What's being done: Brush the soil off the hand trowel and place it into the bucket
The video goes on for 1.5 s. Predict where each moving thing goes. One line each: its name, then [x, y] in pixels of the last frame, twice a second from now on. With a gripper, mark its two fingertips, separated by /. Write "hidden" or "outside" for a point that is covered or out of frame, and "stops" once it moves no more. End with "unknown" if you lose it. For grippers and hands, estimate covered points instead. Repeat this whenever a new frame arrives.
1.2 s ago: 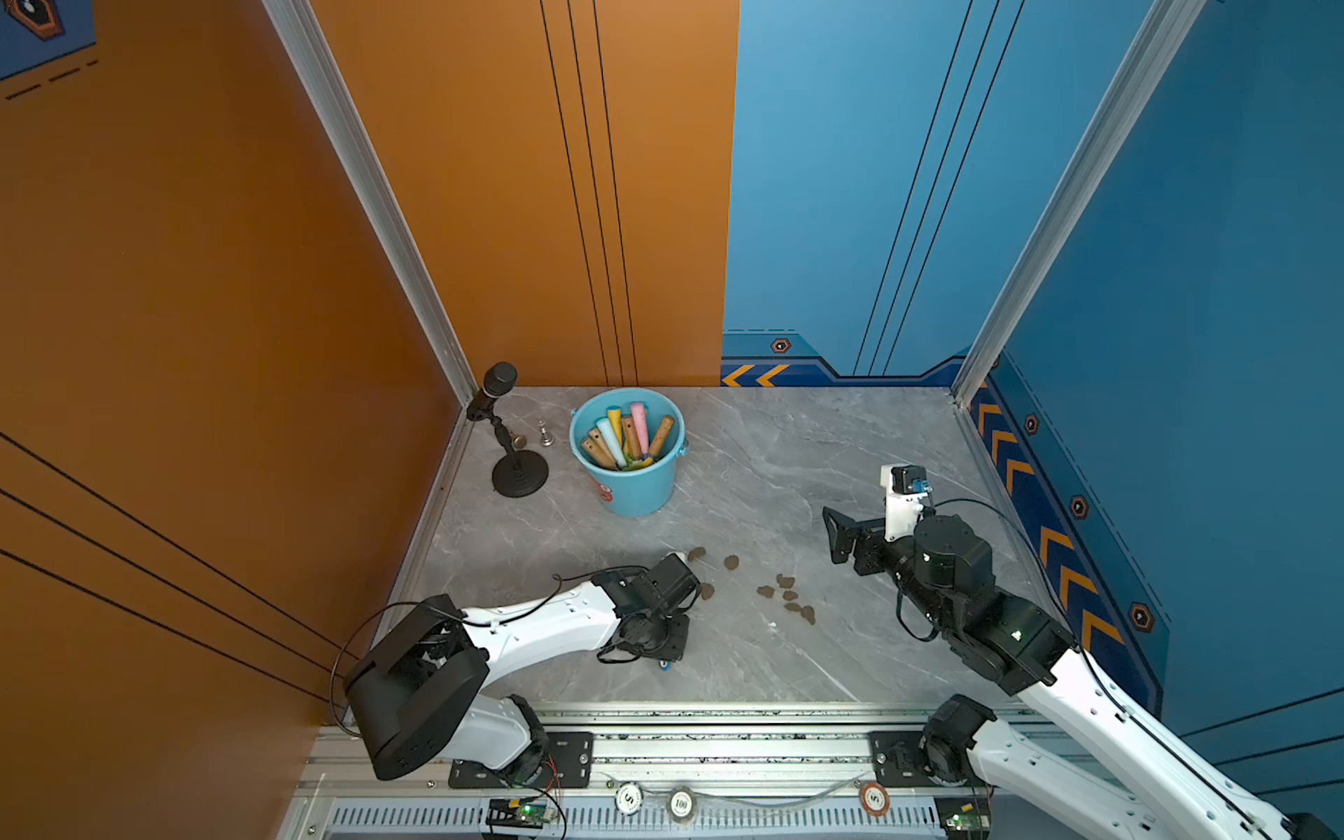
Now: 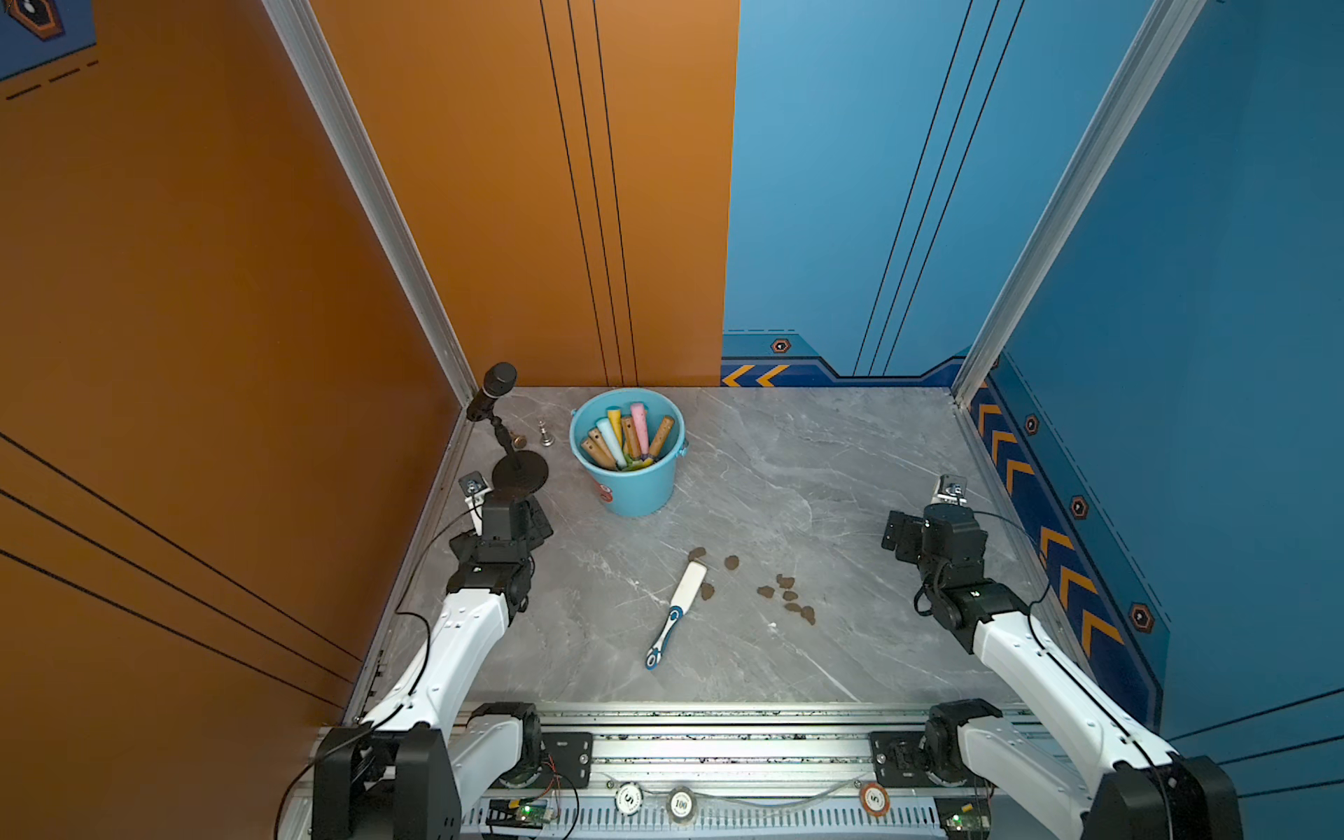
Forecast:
robot's left gripper: [474, 535]/[526, 509] [492, 539]/[544, 522] [531, 507]/[580, 506] [530, 504]/[580, 503]
robot's right gripper: [897, 515]/[956, 528] [893, 520]/[950, 528] [875, 503]/[928, 505] [870, 504]/[921, 508]

